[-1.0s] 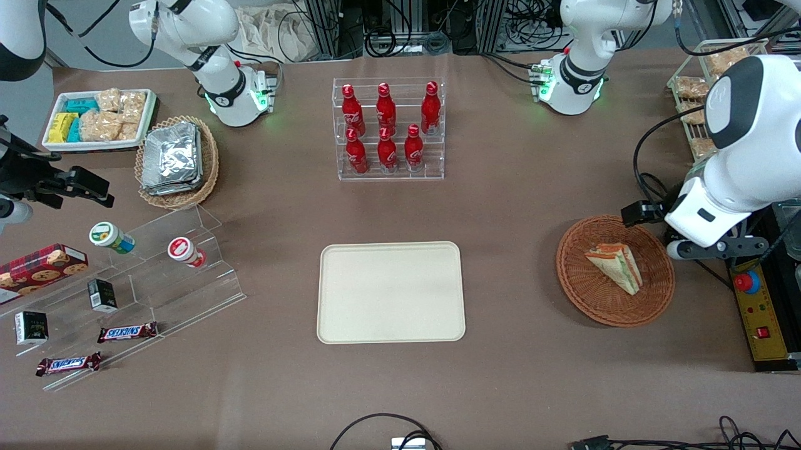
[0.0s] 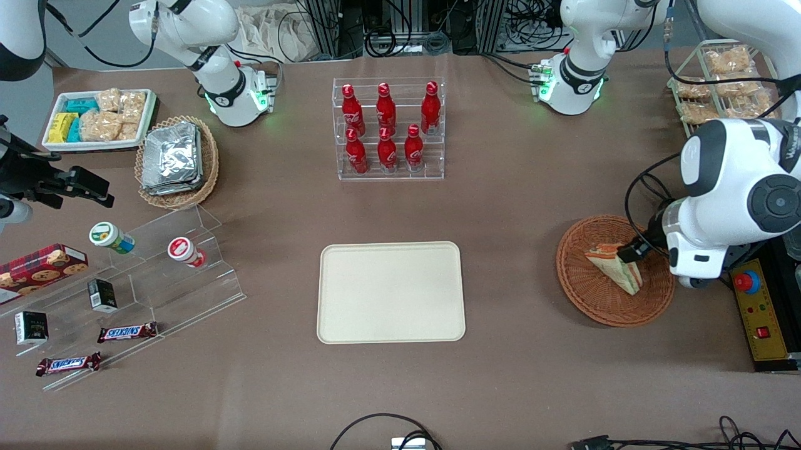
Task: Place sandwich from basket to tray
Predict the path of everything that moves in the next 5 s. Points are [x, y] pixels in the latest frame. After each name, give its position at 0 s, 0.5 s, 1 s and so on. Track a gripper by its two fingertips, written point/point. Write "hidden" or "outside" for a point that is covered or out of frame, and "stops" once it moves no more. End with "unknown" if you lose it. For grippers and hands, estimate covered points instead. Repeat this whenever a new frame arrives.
wrapped triangular sandwich: [616, 266] [616, 266] [616, 266] [617, 265] [621, 263] [590, 260] [508, 265] [446, 285] [439, 290] stops
gripper: [623, 250]/[654, 224] [622, 260]/[644, 233] [610, 260]/[628, 233] [610, 270]/[626, 244] [618, 266]/[626, 256] [615, 257]/[621, 253] [493, 243]/[501, 242] [444, 279]/[450, 278] [437, 283]/[448, 282] [437, 271]/[473, 266] [510, 218]/[550, 217]

